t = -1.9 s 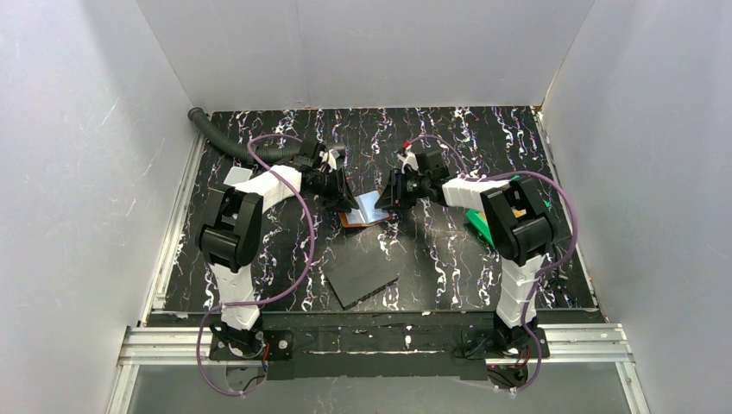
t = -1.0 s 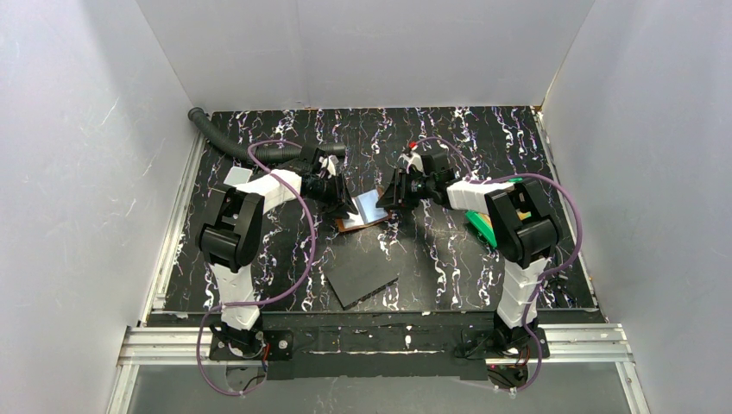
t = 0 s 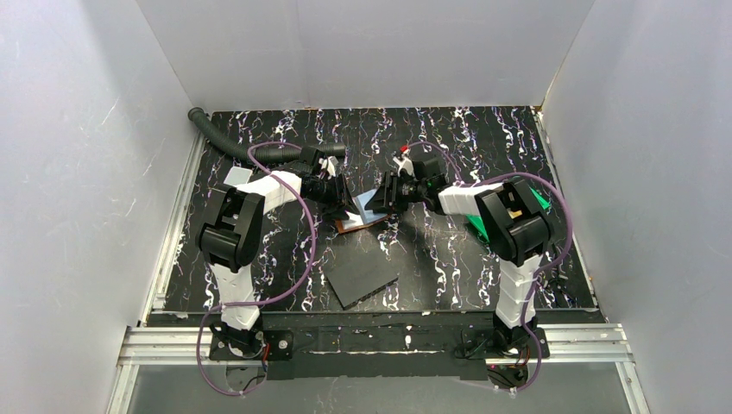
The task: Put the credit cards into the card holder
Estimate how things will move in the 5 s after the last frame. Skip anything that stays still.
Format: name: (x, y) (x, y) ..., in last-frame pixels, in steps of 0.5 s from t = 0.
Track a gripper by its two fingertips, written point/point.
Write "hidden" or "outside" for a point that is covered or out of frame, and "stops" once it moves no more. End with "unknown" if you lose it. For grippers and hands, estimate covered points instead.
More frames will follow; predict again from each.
robot's left gripper: (350, 218)/(358, 213) (349, 218)/(358, 214) (350, 218)/(358, 214) (350, 219)/(358, 215) (349, 221)/(358, 217) (349, 221)/(358, 217) (350, 221)/(358, 217) (349, 222)/(362, 215) (352, 208)/(368, 200) (353, 206)/(367, 198) (345, 224)/(349, 222)
robot's right gripper: (366, 207)/(373, 209) (374, 207)/(384, 210) (375, 206)/(386, 209) (364, 208)/(374, 211) (371, 203)/(382, 207) (374, 204)/(387, 207) (368, 206)/(381, 209) (359, 207)/(372, 213) (385, 191)/(402, 195) (387, 190)/(400, 192) (361, 215)/(362, 215)

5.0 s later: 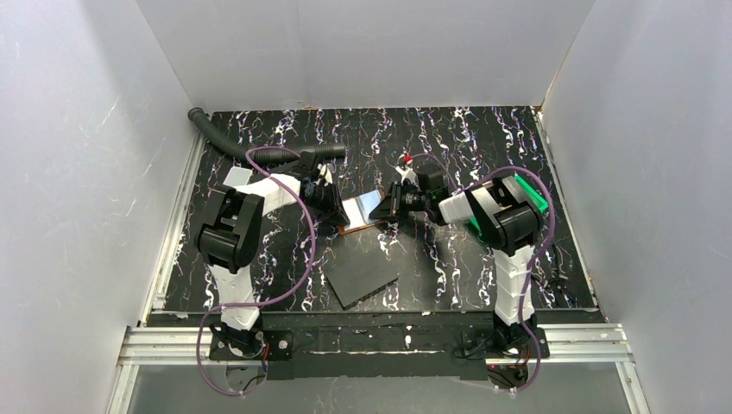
robot's left gripper: (345, 224)/(348, 223) (345, 224)/(348, 223) (345, 224)/(349, 223) (345, 224)/(349, 223) (345, 224)/(349, 222) (345, 224)/(349, 222) (346, 224)/(350, 222) (346, 224)/(350, 222) (342, 225)/(348, 222) (346, 210)/(351, 207) (349, 221)/(352, 219)
robot's right gripper: (371, 215)/(371, 215) (361, 189)/(365, 191) (378, 194)/(390, 197) (382, 208)/(391, 210) (378, 207)/(387, 208) (376, 209)/(384, 211) (373, 212)/(382, 215) (358, 213)/(366, 217) (353, 214)/(361, 218) (354, 215)/(362, 218) (370, 206)/(381, 209)

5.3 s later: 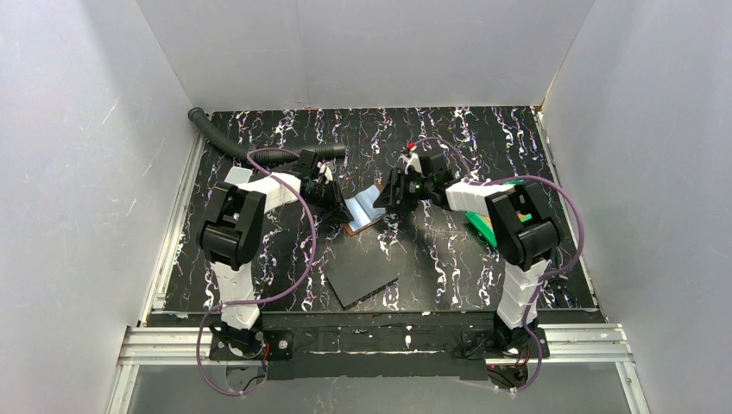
robot's left gripper: (350, 221)/(353, 219) (350, 221)/(353, 219) (343, 213)/(349, 210) (353, 218)/(359, 215) (352, 221)/(357, 218) (350, 223)/(356, 220) (349, 219)/(363, 212) (354, 196)/(371, 189) (355, 195)/(372, 189) (354, 196)/(370, 191) (351, 191)/(365, 184)
robot's right gripper: (373, 205)/(384, 208) (365, 203)/(373, 203) (358, 216)/(360, 216) (364, 204)/(367, 205) (369, 201)/(373, 202) (369, 207)/(373, 210) (373, 199)/(385, 202) (422, 178)/(444, 179) (484, 191)/(513, 184) (509, 217)/(532, 202) (497, 216)/(515, 199)

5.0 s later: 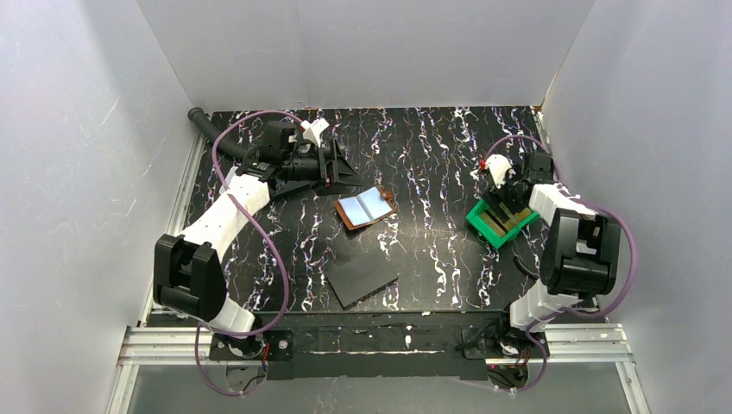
orange credit card with black stripe: hidden hidden hidden hidden hidden hidden (472, 183) (421, 177) (390, 173) (376, 164) (370, 157)
robot's left gripper: (351, 190)/(365, 183) (352, 190)/(365, 182) (352, 190)/(365, 181) (352, 191)/(365, 182) (352, 191)/(364, 182) (352, 192)/(365, 183) (370, 197)/(381, 187) (382, 197)/(387, 185) (381, 184)/(382, 180) (370, 167)/(370, 166) (371, 164)/(371, 164)
robot's right gripper: (497, 213)/(516, 195) (499, 210)/(505, 204) (512, 204)/(512, 204) (514, 203)/(514, 203) (521, 199)/(521, 199) (528, 193)/(528, 193) (491, 173)/(491, 173) (417, 166)/(417, 166) (397, 160)/(397, 160) (386, 157)/(388, 162) (378, 155)/(378, 158)

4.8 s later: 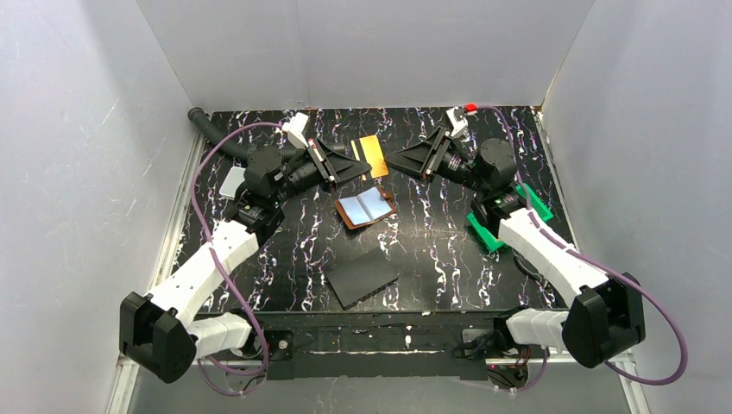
orange credit card with black stripe: (369, 157) (370, 157) (368, 157) (367, 197) (370, 202) (371, 202) (370, 203) (370, 205) (369, 204) (371, 202) (379, 201)
robot's left gripper: (370, 165)/(370, 165) (372, 164)/(372, 163) (346, 186)/(357, 173) (335, 216)/(353, 206) (338, 224)/(351, 217) (341, 222)/(349, 218) (342, 222)/(346, 220) stops
robot's right gripper: (385, 156)/(386, 160) (376, 156)/(376, 157) (372, 158)/(372, 158) (369, 200)/(369, 200) (371, 199)/(371, 199) (374, 202)/(374, 202) (373, 206)/(373, 206) (370, 206)/(370, 206) (369, 208)/(369, 208) (368, 207)/(368, 207) (362, 204)/(370, 206)

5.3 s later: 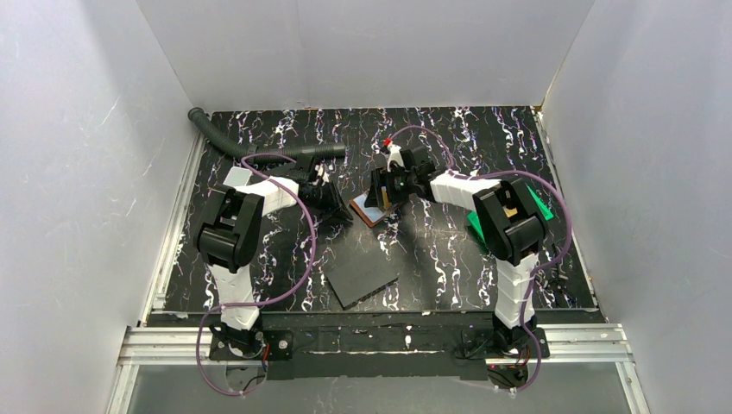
orange credit card with black stripe: (385, 200) (384, 199) (386, 200) (388, 201) (390, 202) (390, 203) (382, 205) (376, 207) stops
robot's left gripper: (347, 221)/(352, 219) (356, 215)/(360, 212) (356, 217)/(358, 215) (367, 207)/(367, 207) (366, 211)/(366, 210) (366, 211)/(366, 211) (365, 212)/(365, 211) (358, 212)/(361, 210) (344, 193)/(359, 185) (343, 198)/(362, 191) (349, 200)/(361, 195)
robot's right gripper: (366, 204)/(381, 201) (368, 203)/(382, 203) (370, 204)/(385, 203) (371, 201)/(385, 202) (375, 200)/(393, 198) (374, 202)/(388, 199) (369, 204)/(380, 202) (368, 199)/(381, 200) (410, 165)/(431, 163) (514, 192)/(531, 199) (444, 181)/(462, 183)

